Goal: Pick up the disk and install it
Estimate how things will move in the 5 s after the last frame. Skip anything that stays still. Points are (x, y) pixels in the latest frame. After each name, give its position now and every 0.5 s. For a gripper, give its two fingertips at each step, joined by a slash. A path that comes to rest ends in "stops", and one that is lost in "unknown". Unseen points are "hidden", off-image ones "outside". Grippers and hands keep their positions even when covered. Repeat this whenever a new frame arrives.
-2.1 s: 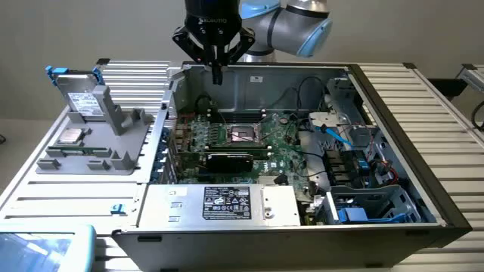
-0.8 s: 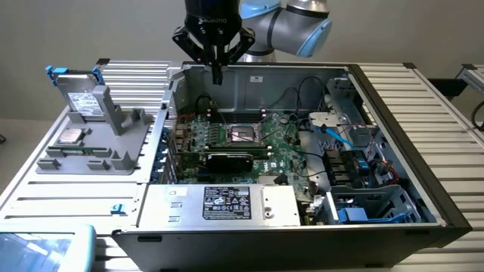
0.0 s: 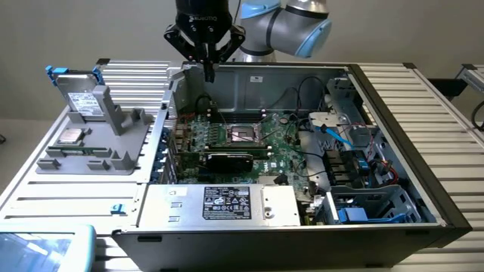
gripper: (206, 80)/(206, 80) (197, 78)/(196, 78) (186, 76)/(186, 76) (176, 74)/(176, 74) (166, 72)/(166, 72) (156, 70)/(156, 70) (145, 69)/(145, 69) (134, 68)/(134, 68) (124, 67)/(124, 67) (115, 66)/(114, 66) (106, 65)/(105, 65)

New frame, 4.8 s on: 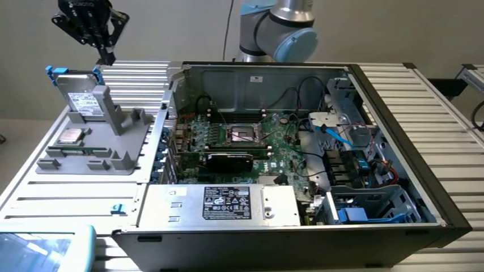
gripper: (109, 66)/(109, 66) (100, 65)/(100, 65) (92, 64)/(92, 64) (85, 62)/(84, 62) (77, 60)/(76, 60) (69, 59)/(68, 59) (60, 61)/(60, 60) (57, 63)/(57, 63) stops

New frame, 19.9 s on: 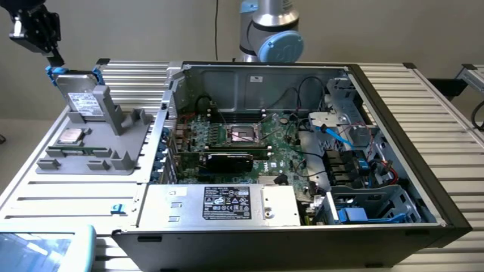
gripper: (59, 69)/(59, 69) (58, 70)/(60, 68) (57, 71)/(61, 67) (57, 72)/(62, 66) (56, 74)/(63, 66) (58, 76)/(64, 68) (58, 76)/(65, 69) (57, 78)/(65, 69) (58, 82)/(66, 72) (60, 85)/(68, 75) (62, 88)/(70, 78)

